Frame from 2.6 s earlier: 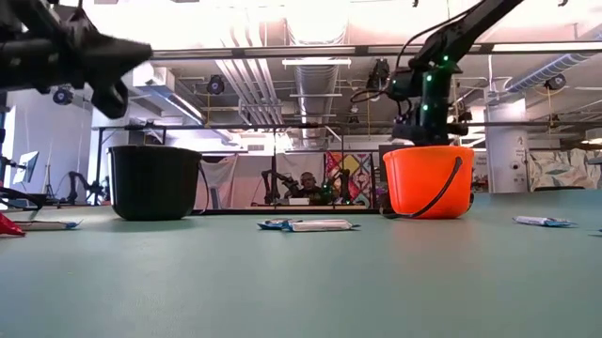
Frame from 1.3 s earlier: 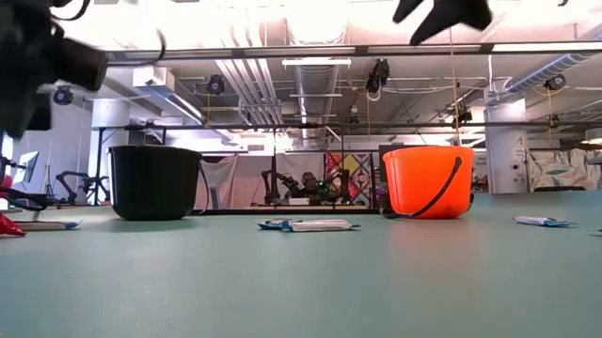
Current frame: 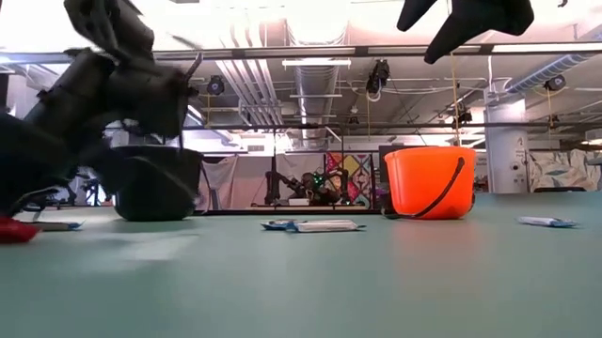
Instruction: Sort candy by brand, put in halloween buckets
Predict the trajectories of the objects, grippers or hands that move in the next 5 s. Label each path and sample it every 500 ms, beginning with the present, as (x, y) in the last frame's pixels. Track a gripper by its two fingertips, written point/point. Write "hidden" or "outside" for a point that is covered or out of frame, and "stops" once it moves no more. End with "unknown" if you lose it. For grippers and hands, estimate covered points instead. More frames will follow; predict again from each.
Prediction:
red Skittles packet: (11, 230) (167, 229) (324, 228) (334, 225) (339, 224) (330, 217) (353, 169) (409, 119) (431, 141) hidden hidden
red Skittles packet: hidden hidden (15, 227) (336, 240) (362, 240) (344, 241) (325, 241) (312, 241) stops
white and blue candy bar: (41, 225) (65, 225) (88, 225) (88, 225) (88, 225) (80, 225) (70, 225) (62, 225) stops
white and blue candy bar: (325, 226) (349, 226) (373, 225) (373, 225) (373, 225) (364, 225) (353, 225) (346, 225) stops
robot's left gripper: outside (135, 149)/(122, 137) outside (221, 174)/(225, 161) (111, 268)/(107, 271) (49, 281)/(35, 292) (13, 284)/outside (8, 278)/(0, 285) outside outside outside
robot's right gripper: (403, 33)/(426, 59) (411, 26)/(432, 54) (447, 8)/(462, 43) (431, 95)/(440, 119) (349, 177)/(372, 179) (313, 240)/(334, 239) (360, 181)/(361, 181) (412, 107)/(413, 107) (431, 159)/(434, 159) (375, 99)/(393, 106) (380, 82)/(370, 115)

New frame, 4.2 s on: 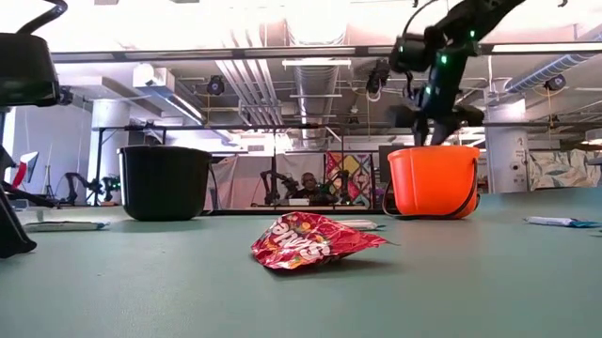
red Skittles packet: hidden hidden hidden hidden hidden hidden hidden hidden hidden (183, 235) (208, 234)
robot's left gripper: outside outside outside outside outside outside outside outside outside (190, 154)/(191, 146) (72, 248)/(57, 249)
robot's right gripper: (419, 151)/(429, 150) (352, 60)/(363, 81) (346, 156)/(341, 173) (301, 251)/(302, 247) (355, 130)/(356, 130) (421, 134)/(422, 134) (413, 152)/(425, 152) (372, 69)/(382, 78) outside (358, 6)/(360, 42) (255, 171)/(282, 185)

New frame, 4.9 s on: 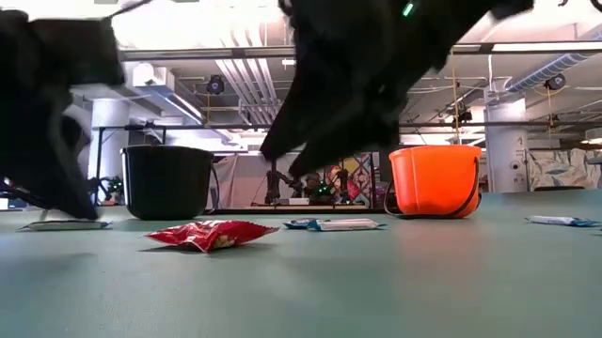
red Skittles packet: (211, 235) (195, 232) (180, 230) (297, 78) (398, 10) (420, 24) (424, 100) hidden hidden hidden hidden
white and blue candy bar: (66, 225) (64, 225) (62, 225) (61, 225) (67, 225) (96, 225) (179, 225) (179, 225) (179, 225) (189, 224) (191, 223)
robot's left gripper: (93, 222)/(83, 220) (54, 264)/(36, 269) (12, 247)/outside (116, 119)/(119, 105) (88, 198)/(96, 201) (111, 224)/(122, 223) (217, 189)/(230, 180) (182, 195)/(180, 192) (186, 212)/(178, 212) (189, 242)/(184, 246) (194, 235)/(193, 237)
robot's right gripper: (269, 154)/(293, 170) (199, 244)/(231, 241) (194, 270)/(204, 266) (304, 23)/(304, 24) (406, 16)/(406, 16) (421, 31)/(422, 31) (429, 104)/(429, 104) (430, 129)/(441, 129) (426, 71)/(443, 79) (423, 77)/(438, 83) (416, 66)/(429, 75)

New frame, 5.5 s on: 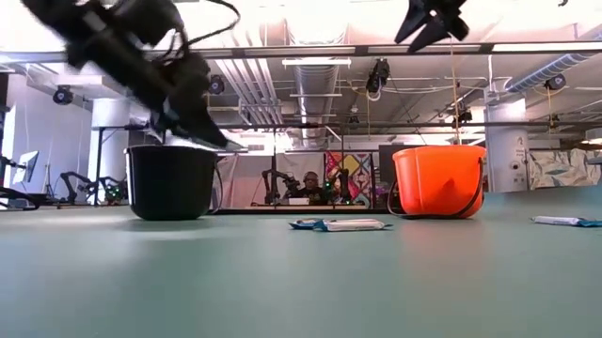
white and blue candy bar: (213, 144) (170, 134) hidden hidden hidden hidden hidden hidden hidden hidden hidden
white and blue candy bar: (353, 225) (353, 225) (353, 225) (353, 225) (348, 225) (301, 225) (282, 224) (282, 224) (285, 224) (291, 224) (281, 211)
white and blue candy bar: (317, 224) (317, 224) (317, 224) (317, 224) (314, 224) (290, 223) (281, 223) (281, 223) (283, 223) (288, 223) (290, 223)
white and blue candy bar: (320, 223) (320, 223) (320, 223) (320, 223) (311, 223) (274, 222) (262, 222) (262, 222) (262, 222) hidden (271, 222)
robot's left gripper: (220, 145)/(224, 144) (173, 139)/(180, 140) (167, 166)/(176, 169) (215, 107)/(229, 100) (233, 125)/(244, 115) (192, 149)/(198, 139) (254, 159)/(259, 154) (288, 216)/(288, 218) (278, 247)/(278, 250) (287, 246)/(288, 249) (288, 231)/(290, 233)
robot's right gripper: (396, 43)/(406, 51) (370, 51)/(376, 61) (381, 86)/(380, 103) (369, 107)/(364, 123) (367, 205)/(360, 209) (304, 231)/(302, 230) (317, 148)/(310, 154) (401, 100)/(396, 114) (418, 109)/(414, 123) (425, 105)/(419, 121) (432, 100)/(426, 116)

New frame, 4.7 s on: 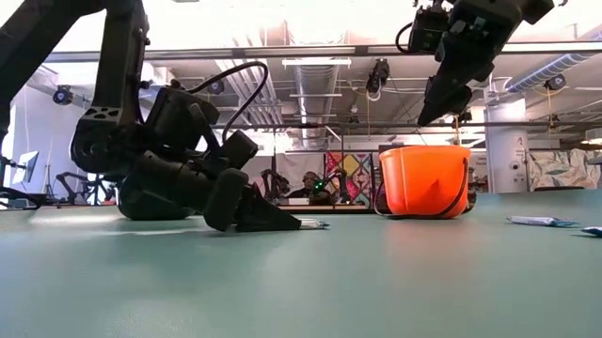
white and blue candy bar: (293, 224) (273, 202) (224, 97) (167, 146) hidden hidden hidden hidden hidden hidden hidden
robot's left gripper: (287, 246)/(288, 249) (286, 203)/(288, 204) (236, 111)/(239, 110) (167, 147)/(173, 149) (159, 177)/(171, 179) (201, 105)/(216, 98) (255, 139)/(262, 126) (275, 184)/(283, 179) (285, 212)/(294, 212) (280, 215)/(289, 216) (291, 225)/(302, 225)
robot's right gripper: (427, 103)/(421, 120) (442, 96)/(435, 112) (434, 91)/(430, 105) (426, 88)/(425, 103) (441, 93)/(439, 109) (433, 86)/(430, 102) (429, 81)/(425, 98) (431, 82)/(427, 99) (440, 88)/(435, 104) stops

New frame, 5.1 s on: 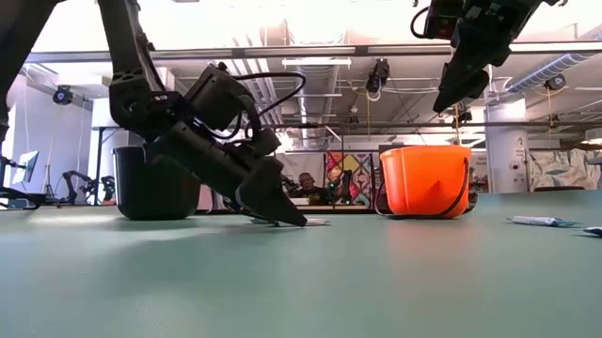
white and blue candy bar: (297, 223) (301, 223) (303, 223) (284, 180) (264, 137) (190, 111) hidden hidden hidden hidden hidden
robot's left gripper: (291, 225)/(302, 225) (298, 225)/(313, 224) (301, 234)/(314, 235) (302, 224)/(308, 225) (286, 138)/(291, 136) (188, 107)/(194, 109) (151, 153)/(158, 155) (157, 143)/(172, 146) (227, 72)/(232, 64) (269, 144)/(271, 141) (291, 193)/(294, 198)
robot's right gripper: (441, 89)/(436, 106) (441, 89)/(436, 106) (441, 90)/(437, 106) (441, 90)/(437, 106) (433, 93)/(430, 106) (417, 114)/(415, 126) (387, 70)/(385, 86) (392, 65)/(389, 82) (387, 60)/(384, 76) (404, 56)/(400, 74) (424, 46)/(420, 65)

